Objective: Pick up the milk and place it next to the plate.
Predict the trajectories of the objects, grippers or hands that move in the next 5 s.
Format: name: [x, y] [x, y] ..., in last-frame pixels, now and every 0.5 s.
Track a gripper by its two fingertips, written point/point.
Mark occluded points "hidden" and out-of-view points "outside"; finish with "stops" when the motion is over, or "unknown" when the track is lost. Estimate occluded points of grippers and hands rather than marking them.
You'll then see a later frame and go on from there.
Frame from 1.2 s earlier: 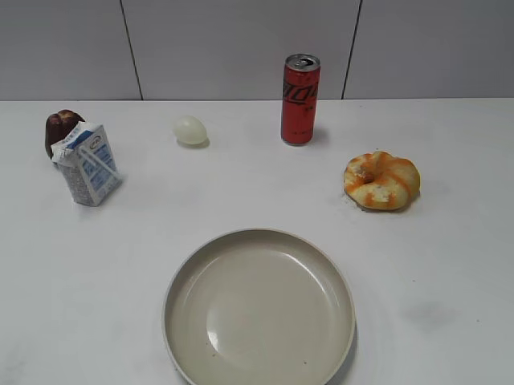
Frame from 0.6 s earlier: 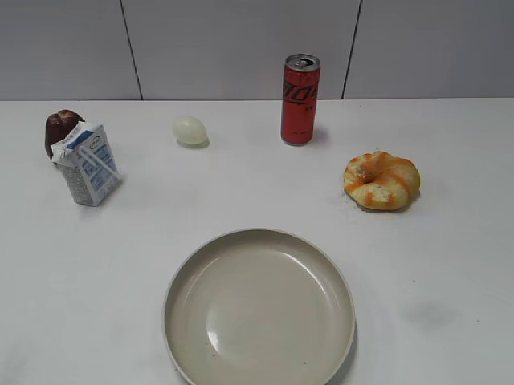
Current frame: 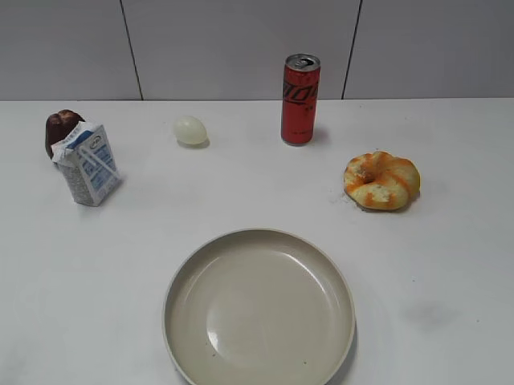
blue and white milk carton: [87, 164] [87, 164] [87, 164] [87, 164] [87, 164] [87, 164] [87, 164] [87, 165] [112, 132] [221, 148] [250, 197]
robot's left gripper: outside outside outside/[11, 63] [36, 98]/[80, 107] [67, 131]/[105, 142] [81, 150]/[116, 160] [82, 157]/[114, 166] [85, 159]/[103, 164] [130, 119]/[143, 133] [243, 154]/[245, 175] [254, 191]/[255, 211]

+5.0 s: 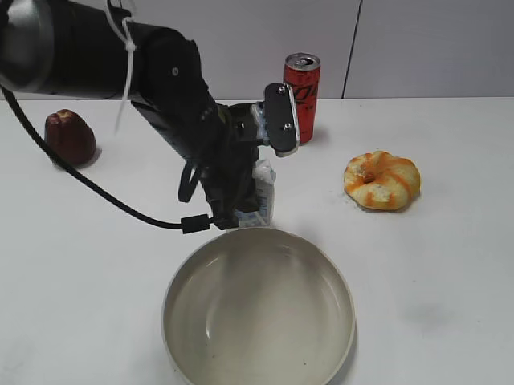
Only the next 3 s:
blue and white milk carton: [250, 197] [256, 200] [262, 202] stops
robot's left gripper: [254, 191]/[255, 211] [263, 175]/[269, 216] [176, 79]/[199, 111] outside/[20, 102] outside outside outside

